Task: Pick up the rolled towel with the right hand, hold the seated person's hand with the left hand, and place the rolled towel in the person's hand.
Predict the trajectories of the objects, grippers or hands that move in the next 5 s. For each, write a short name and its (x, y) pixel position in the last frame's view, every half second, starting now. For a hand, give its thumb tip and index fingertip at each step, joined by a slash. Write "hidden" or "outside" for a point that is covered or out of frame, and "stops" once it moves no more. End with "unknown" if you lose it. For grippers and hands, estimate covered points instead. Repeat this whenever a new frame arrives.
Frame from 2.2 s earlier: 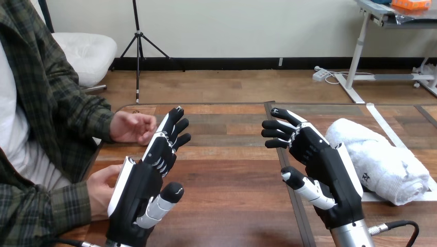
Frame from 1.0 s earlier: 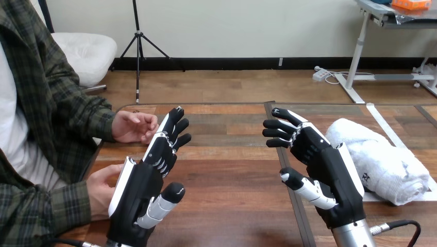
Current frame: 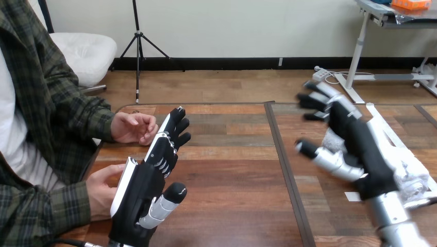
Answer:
rolled white towel: (376, 161) (374, 161) (373, 160) (371, 160) (371, 160) (371, 160) (371, 160) (371, 160) (369, 160) (365, 159) (361, 158)
left robot hand: (182, 188)/(182, 108) (183, 189)/(182, 108) (184, 191)/(183, 107) (186, 193)/(183, 107) (192, 198)/(185, 109) (197, 205)/(187, 113) (198, 212)/(188, 117) (197, 216)/(187, 119) (191, 220)/(182, 119) (179, 228)/(173, 117) (169, 234)/(165, 115)
right robot hand: (298, 144)/(305, 85) (323, 125)/(343, 67) (349, 107)/(380, 49) (371, 91)/(411, 35) (378, 87)/(420, 40) (373, 108)/(413, 70) (372, 138)/(412, 109) (369, 161)/(408, 137) (358, 173)/(397, 147) (348, 168)/(385, 139) (340, 164)/(374, 133)
human hand on the right: (137, 123)/(152, 128) (136, 124)/(149, 129) (134, 125)/(147, 130) (133, 126)/(146, 131) stops

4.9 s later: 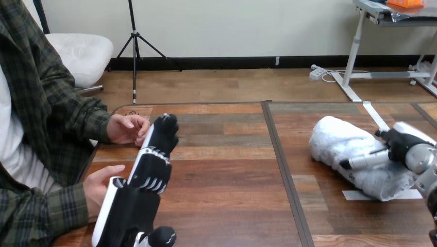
rolled white towel: (362, 158) (356, 160) (351, 164) (345, 168) (331, 169) (312, 164) (300, 149) (299, 141) (298, 133) (295, 144) (293, 151)
left robot hand: (169, 234)/(166, 115) (167, 234)/(160, 113) (168, 233)/(162, 112) (170, 232)/(166, 112) (170, 232)/(168, 112) (172, 233)/(171, 113) (179, 237)/(175, 116) (188, 232)/(171, 115) (197, 226)/(166, 114) (176, 212)/(140, 100) (148, 202)/(115, 92)
right robot hand: (341, 164)/(376, 133) (338, 165)/(368, 134) (334, 169)/(360, 137) (327, 174)/(350, 140) (312, 175)/(335, 139) (295, 168)/(318, 133) (287, 154)/(309, 123) (287, 149)/(307, 114) (288, 143)/(306, 104) (286, 154)/(302, 114) (284, 161)/(300, 119)

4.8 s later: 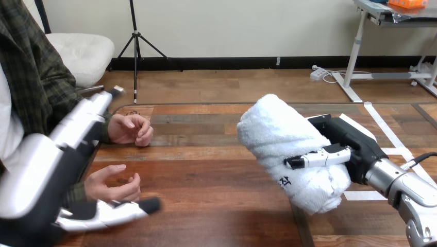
rolled white towel: (294, 154) (292, 148) (295, 144) (301, 143) (312, 138) (325, 120) (332, 112) (336, 116) (342, 119) (344, 124) (338, 131)
left robot hand: (159, 203)/(121, 89) (130, 199)/(106, 96) (108, 205)/(96, 112) (90, 219)/(89, 134) (84, 234)/(86, 158) (90, 241)/(89, 171) (90, 242)/(89, 175) (89, 235)/(90, 176) (89, 229)/(88, 177) (90, 224)/(85, 176) (92, 220)/(83, 171)
right robot hand: (284, 162)/(300, 122) (284, 158)/(299, 115) (288, 156)/(305, 113) (296, 155)/(314, 113) (306, 151)/(326, 108) (320, 139)/(340, 82) (328, 137)/(345, 69) (333, 143)/(349, 70) (340, 149)/(356, 70) (346, 157)/(359, 72) (343, 165)/(353, 76)
human hand on the left: (126, 166)/(137, 173) (127, 166)/(138, 173) (128, 166)/(139, 172) (128, 165)/(139, 172) (127, 165)/(139, 172) (127, 165)/(138, 172) (127, 165)/(138, 172) (128, 166)/(140, 173) (127, 165)/(138, 170) (125, 162)/(135, 166) (120, 159)/(131, 161)

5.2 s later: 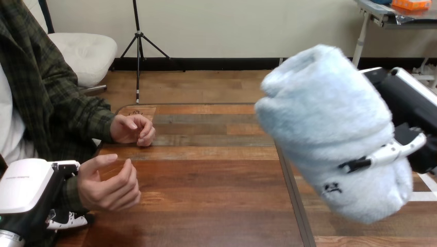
rolled white towel: (335, 133) (313, 144) (295, 147) (271, 144) (239, 146) (204, 155) (180, 164) (165, 167) (151, 169) (141, 171) (137, 170)
left robot hand: (93, 218)/(83, 169) (100, 213)/(86, 164) (107, 207)/(90, 159) (113, 202)/(93, 154) (121, 199)/(100, 151) (131, 197)/(111, 148) (138, 200)/(117, 148) (137, 206)/(107, 152) (129, 210)/(94, 157) (119, 212)/(84, 160) (116, 213)/(80, 159)
right robot hand: (339, 168)/(348, 78) (320, 179)/(326, 86) (303, 179)/(306, 92) (279, 175)/(279, 92) (248, 174)/(244, 97) (211, 178)/(206, 110) (186, 184)/(180, 122) (171, 186)/(165, 126) (158, 188)/(151, 127) (148, 190)/(142, 129) (142, 188)/(139, 129)
human hand on the left: (117, 157)/(129, 160) (119, 149)/(134, 153) (122, 141)/(141, 144) (124, 135)/(147, 141) (128, 134)/(156, 151) (131, 133)/(169, 178) (130, 136)/(167, 179) (122, 138)/(157, 177) (111, 142)/(143, 178) (102, 146)/(131, 181) (98, 144)/(127, 179)
human hand on the right: (136, 128)/(141, 136) (137, 128)/(142, 136) (138, 129)/(142, 137) (138, 130)/(142, 137) (138, 130)/(143, 137) (139, 130)/(144, 138) (139, 130)/(145, 137) (137, 130)/(143, 137) (136, 129)/(144, 135) (139, 125)/(151, 130) (140, 125)/(153, 129)

